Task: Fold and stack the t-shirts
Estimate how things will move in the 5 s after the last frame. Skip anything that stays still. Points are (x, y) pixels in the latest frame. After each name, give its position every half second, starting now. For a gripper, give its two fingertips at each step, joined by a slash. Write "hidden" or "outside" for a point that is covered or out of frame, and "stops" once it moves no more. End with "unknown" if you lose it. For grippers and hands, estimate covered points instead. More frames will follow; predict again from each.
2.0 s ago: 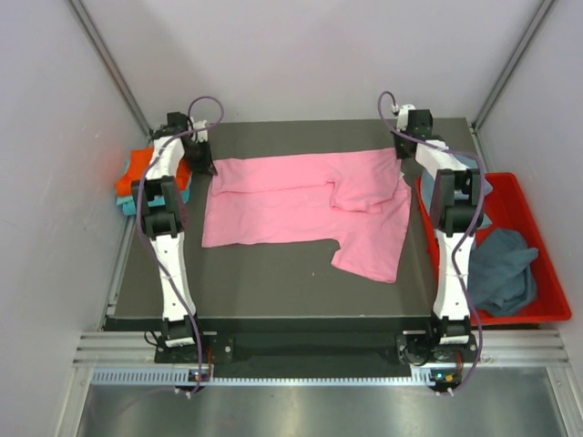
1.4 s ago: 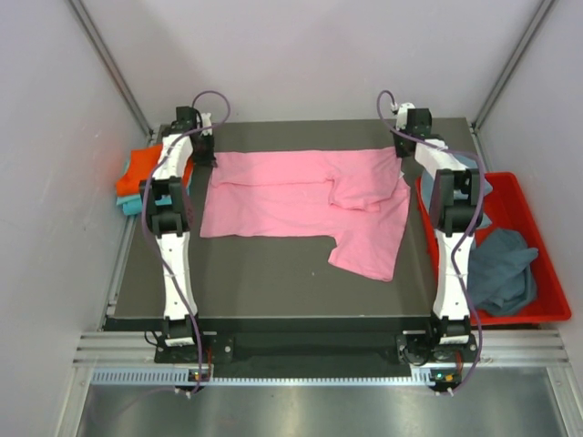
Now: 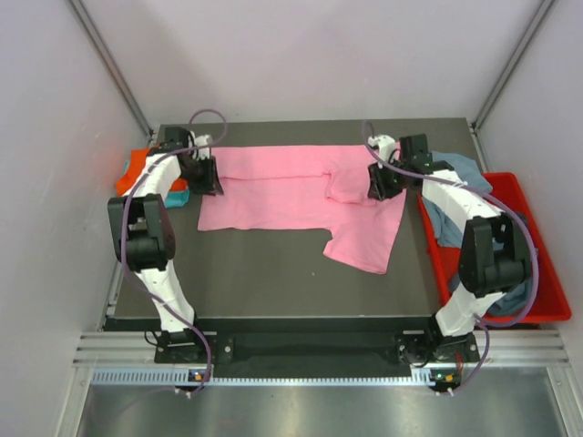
robot's left gripper: (217, 194)/(223, 193) (225, 220)/(229, 219) (225, 220)/(229, 218) (225, 219)/(229, 217) (225, 219)/(229, 217) (225, 219)/(229, 217) (225, 218)/(229, 217) (225, 218)/(229, 216) (225, 210)/(236, 206) (215, 203)/(229, 200) (214, 204)/(227, 200)
robot's right gripper: (370, 194)/(376, 191) (368, 201)/(373, 200) (373, 197)/(378, 196) (375, 201)/(381, 200) (374, 203)/(378, 202) (374, 204)/(375, 204) (376, 206)/(377, 206) (378, 208)/(378, 208) (377, 199)/(393, 191) (370, 264)/(373, 252) (381, 277)/(382, 265)

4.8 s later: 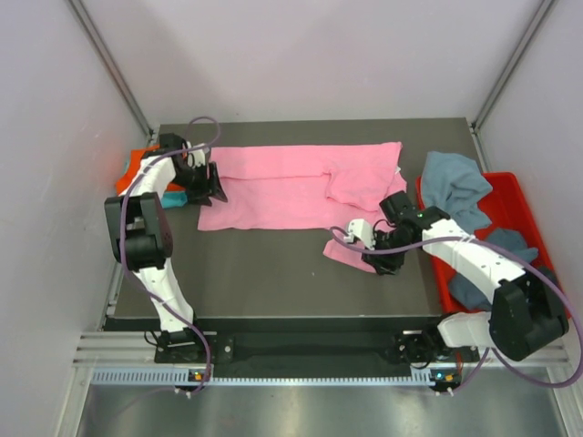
pink t-shirt: (312, 196) (312, 196) (312, 196) (311, 195) (311, 194) (311, 194) (311, 194) (310, 191) (307, 182) (306, 176) (305, 175)
robot's left gripper: (213, 204)/(227, 200) (213, 203)/(226, 199) (211, 203)/(224, 198) (202, 213)/(215, 207) (195, 223)/(208, 217) (196, 235)/(206, 231) (201, 230)/(203, 229) (201, 215)/(201, 215) (199, 194)/(199, 194) (199, 177)/(199, 177) (203, 168)/(203, 168)
robot's right gripper: (379, 273)/(381, 261) (381, 274)/(382, 263) (384, 277)/(384, 268) (383, 267)/(383, 267) (380, 255)/(380, 254) (378, 250)/(378, 249) (379, 249)/(379, 249) (393, 228)/(393, 227) (399, 181)/(400, 180) (392, 152)/(392, 151) (385, 137)/(385, 136)

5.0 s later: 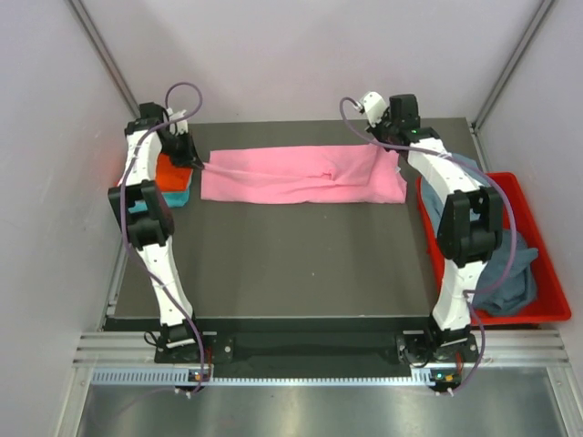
robot's left gripper: (203, 168)/(203, 168) (203, 174)/(203, 174) (201, 176)/(205, 175) (196, 173)/(202, 172) (217, 183)/(222, 181) (219, 191)/(224, 189) stops
robot's right gripper: (385, 137)/(385, 136) (386, 131)/(387, 130) (384, 135)/(385, 135) (383, 138)/(396, 129) (360, 156)/(369, 149) (352, 173)/(359, 167) (350, 172)/(355, 168) (349, 170)/(351, 169) (337, 151)/(339, 149) (343, 171)/(348, 166) (351, 162)/(356, 157)

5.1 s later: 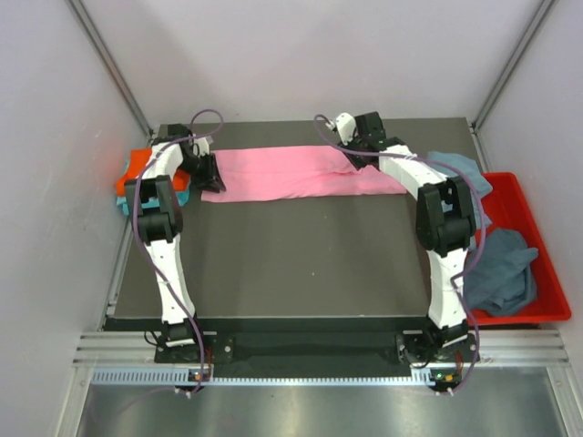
robot's right gripper: (355, 162)/(360, 157) (357, 171)/(361, 167) (356, 177)/(360, 173) (357, 172)/(358, 172) (355, 169)/(357, 166) (356, 171)/(360, 168) (355, 170)/(355, 169) (351, 170)/(358, 165) (347, 175)/(352, 171) (348, 172)/(350, 171) (339, 156)/(340, 154)

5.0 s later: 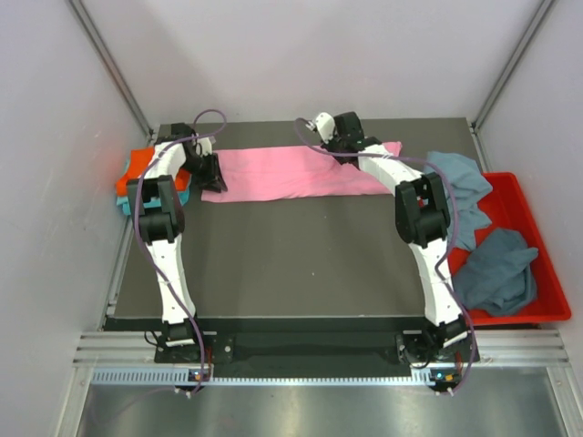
robot's left gripper: (222, 192)/(228, 190) (222, 192)/(228, 190) (217, 197)/(235, 190) (213, 198)/(231, 192) (211, 201)/(230, 196) (209, 202)/(229, 199) (194, 189)/(215, 185) (201, 198)/(219, 194) (214, 200)/(214, 200) (220, 203)/(220, 203) (221, 205)/(221, 205)
robot's right gripper: (337, 155)/(340, 153) (330, 151)/(339, 143) (361, 140)/(374, 134) (359, 171)/(370, 171) (336, 158)/(346, 158) (316, 154)/(325, 154) (350, 142)/(361, 141) (350, 162)/(361, 162) (359, 179)/(371, 179) (375, 165)/(388, 166) (382, 180)/(395, 182)

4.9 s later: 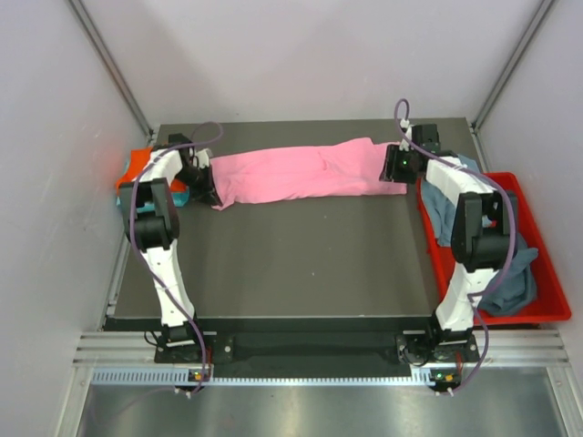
pink t-shirt: (309, 173) (310, 173) (305, 176) (300, 186) (302, 197) (308, 204) (314, 205) (316, 206) (316, 205) (317, 203) (321, 199)
robot's left gripper: (221, 205)/(221, 205) (222, 203)/(222, 203) (231, 224)/(231, 224) (254, 247)/(254, 247) (295, 272)/(295, 272) (334, 279)/(334, 279) (327, 260)/(337, 275) (273, 213)/(288, 220) (263, 255)/(279, 255) (264, 263)/(279, 261) (263, 263)/(278, 262)
robot's right gripper: (382, 179)/(395, 180) (381, 189)/(392, 191) (372, 167)/(382, 169) (361, 152)/(371, 154) (347, 144)/(357, 147) (342, 138)/(351, 141) (346, 139)/(357, 142) (352, 137)/(363, 141) (350, 144)/(356, 146) (349, 131)/(350, 132) (349, 118)/(368, 123)

